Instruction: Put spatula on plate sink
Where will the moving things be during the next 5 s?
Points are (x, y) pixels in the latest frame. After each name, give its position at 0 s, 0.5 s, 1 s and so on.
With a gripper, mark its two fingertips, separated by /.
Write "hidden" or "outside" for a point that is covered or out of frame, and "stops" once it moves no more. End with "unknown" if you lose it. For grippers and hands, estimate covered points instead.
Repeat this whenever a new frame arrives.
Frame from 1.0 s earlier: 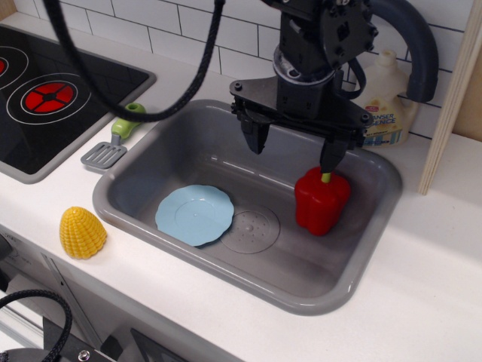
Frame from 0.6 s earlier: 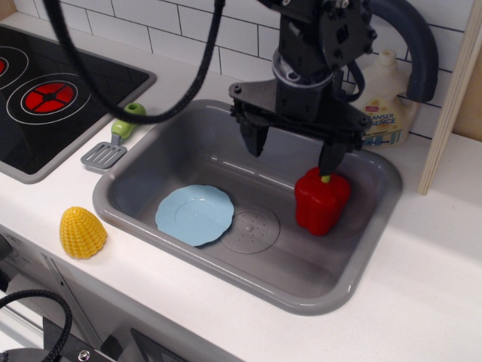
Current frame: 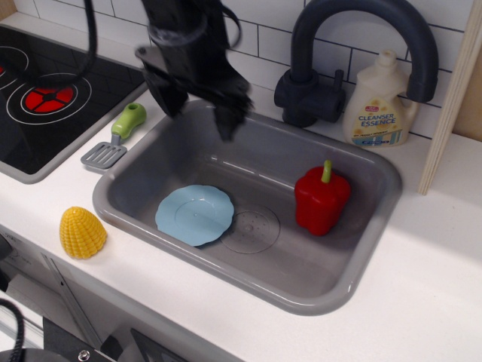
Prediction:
green-handled gray spatula: (115, 137) (115, 137) (115, 137) (115, 137) (115, 137) (122, 135) (154, 124) (196, 162) (206, 190) (200, 201) (197, 213)
black robot gripper: (172, 116)/(227, 141) (120, 98)/(168, 118) (102, 88)/(148, 106) (104, 104)/(144, 121) (105, 121)/(141, 136) (122, 123)/(148, 134) (153, 114)/(183, 124) (193, 146)/(223, 157) (202, 173)/(231, 183) (196, 184)/(224, 195) (193, 196)/(221, 206)

